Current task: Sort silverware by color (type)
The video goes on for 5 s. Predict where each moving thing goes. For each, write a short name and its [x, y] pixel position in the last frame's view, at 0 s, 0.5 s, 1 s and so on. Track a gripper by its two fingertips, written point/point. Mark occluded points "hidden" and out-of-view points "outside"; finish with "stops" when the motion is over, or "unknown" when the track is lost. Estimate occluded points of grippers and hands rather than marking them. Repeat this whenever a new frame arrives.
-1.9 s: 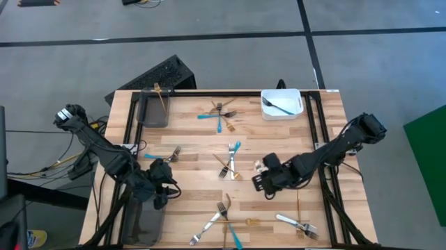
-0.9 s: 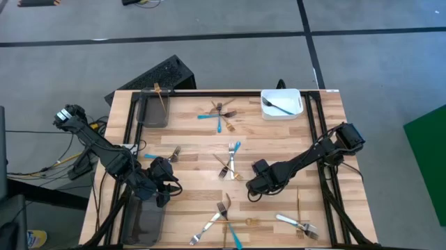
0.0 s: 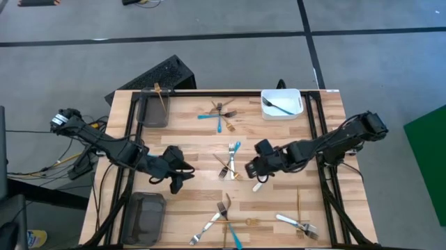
white-handled fork: [265, 178] [265, 178] [265, 178] [258, 182] [239, 165] [236, 152] [234, 153] hidden hidden hidden hidden
gold fork: [227, 167] [227, 167] [227, 167] [227, 167] [219, 161] [204, 150] stops
robot's left gripper: [192, 169]/[194, 176] [193, 164]/[196, 170] [193, 157]/[197, 163] [196, 145]/[200, 151] [228, 143]/[228, 149] [239, 151]/[239, 157] [235, 156]/[235, 158] [213, 153]/[214, 154] [167, 175]/[168, 176] [142, 204]/[142, 205] [144, 204]/[147, 206]
robot's right gripper: [252, 162]/[253, 161] [274, 164]/[280, 159] [274, 169]/[279, 163] [274, 172]/[274, 172] [257, 158]/[257, 158] [251, 150]/[251, 150] [249, 151]/[249, 151] [240, 138]/[245, 135] [240, 130]/[246, 127] stops

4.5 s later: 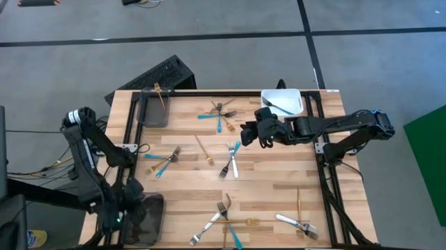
robot's left gripper: [142, 204]/[142, 205] [144, 204]/[147, 206] [163, 194]/[167, 201] [192, 173]/[193, 178] [206, 146]/[207, 149] [196, 122]/[197, 124] [185, 119]/[187, 121] [179, 91]/[181, 92] [176, 90]/[178, 92] [182, 95]/[184, 97] [184, 94]/[185, 96]
robot's right gripper: [241, 126]/[246, 124] [240, 128]/[245, 126] [248, 154]/[253, 150] [260, 159]/[264, 156] [266, 163]/[269, 159] [251, 154]/[255, 150] [238, 139]/[243, 136] [231, 131]/[235, 130] [230, 132]/[235, 133] [232, 131]/[237, 131] [234, 128]/[239, 129]

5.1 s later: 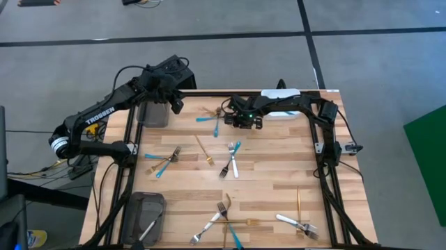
teal-handled fork: [215, 118] [213, 123] [212, 127] [212, 133] [214, 138] stops
teal-handled fork: [217, 122] [218, 122] [218, 122] [211, 126] [200, 132] [194, 134] stops
gold fork: [220, 117] [223, 116] [227, 114] [227, 116] [227, 119] [224, 129] [218, 133] [214, 129] [213, 125] [211, 122] [201, 107]
small gold fork: [223, 108] hidden hidden hidden [242, 115] [242, 115] [242, 115] hidden hidden hidden hidden
robot's left gripper: [184, 94]/[185, 96] [184, 92]/[186, 94] [185, 92]/[186, 94] [190, 94]/[191, 96] [205, 102]/[206, 107] [214, 115]/[215, 122] [222, 129]/[221, 134] [222, 124]/[221, 127] [219, 115]/[219, 117] [217, 115]/[217, 120] [217, 116]/[217, 116]
robot's right gripper: [235, 128]/[239, 129] [232, 128]/[237, 129] [232, 129]/[233, 129] [246, 127]/[246, 127] [251, 129]/[251, 129] [245, 124]/[245, 123] [236, 119]/[236, 119] [232, 113]/[232, 113] [233, 106]/[233, 106] [232, 107]/[232, 107] [230, 104]/[230, 102]

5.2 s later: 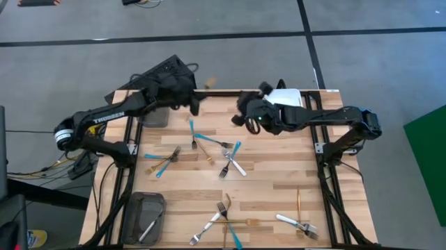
gold fork: [194, 97] [171, 92] [164, 103] stops
small gold fork: hidden [242, 115] [242, 115] [242, 115] [242, 115] [242, 115] [242, 115] [242, 115] [236, 111] [220, 100] [191, 89]
robot's left gripper: [207, 96]/[207, 96] [175, 88]/[175, 88] [158, 85]/[160, 86] [184, 92]/[187, 92] [218, 106]/[221, 108] [235, 116]/[238, 118] [236, 121]/[239, 123] [234, 125]/[236, 127] [234, 130]/[234, 130] [230, 119]/[230, 119] [193, 109]/[193, 109]
robot's right gripper: [239, 94]/[242, 91] [245, 106]/[248, 104] [243, 106]/[246, 104] [246, 114]/[250, 112] [259, 118]/[263, 116] [269, 129]/[273, 127] [273, 138]/[277, 137] [273, 140]/[277, 138] [273, 142]/[277, 140] [273, 134]/[277, 132] [268, 123]/[272, 122]

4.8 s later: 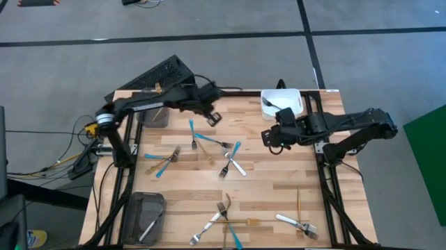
small gold fork: [210, 94] [171, 86] [160, 99] [151, 109] stops
robot's left gripper: [210, 108]/[210, 108] [172, 107]/[172, 107] [159, 113]/[159, 113] [159, 114]/[164, 115] [175, 107]/[179, 109] [184, 106]/[188, 109] [194, 135]/[196, 140] [185, 146]/[187, 151] [181, 159]/[184, 164] stops
robot's right gripper: [272, 127]/[276, 126] [260, 116]/[264, 114] [252, 116]/[256, 114] [249, 119]/[252, 118] [250, 126]/[253, 124] [249, 142]/[252, 139] [248, 176]/[249, 173] [283, 194]/[287, 193] [299, 205]/[304, 204] [295, 217]/[303, 215] [292, 212]/[298, 209]

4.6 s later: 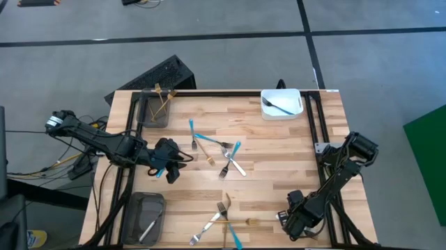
white-handled fork: [296, 223] hidden hidden hidden hidden hidden [202, 185] [201, 186] [196, 182] [166, 189] [143, 196]
robot's left gripper: [184, 159]/[187, 164] [185, 157]/[187, 162] [184, 158]/[186, 164] [185, 156]/[187, 161] [187, 159]/[189, 164] [197, 168]/[197, 175] [199, 171]/[196, 179] [195, 180]/[194, 182] [190, 177]/[190, 178] [167, 181]/[167, 182] [141, 193]/[141, 194]
robot's right gripper: [295, 217]/[303, 215] [291, 215]/[297, 211] [289, 226]/[292, 221] [283, 215]/[286, 212] [257, 205]/[259, 203] [210, 186]/[211, 183] [200, 187]/[201, 184] [199, 188]/[200, 185] [203, 176]/[206, 172] [208, 196]/[211, 191] [214, 194]/[216, 190]

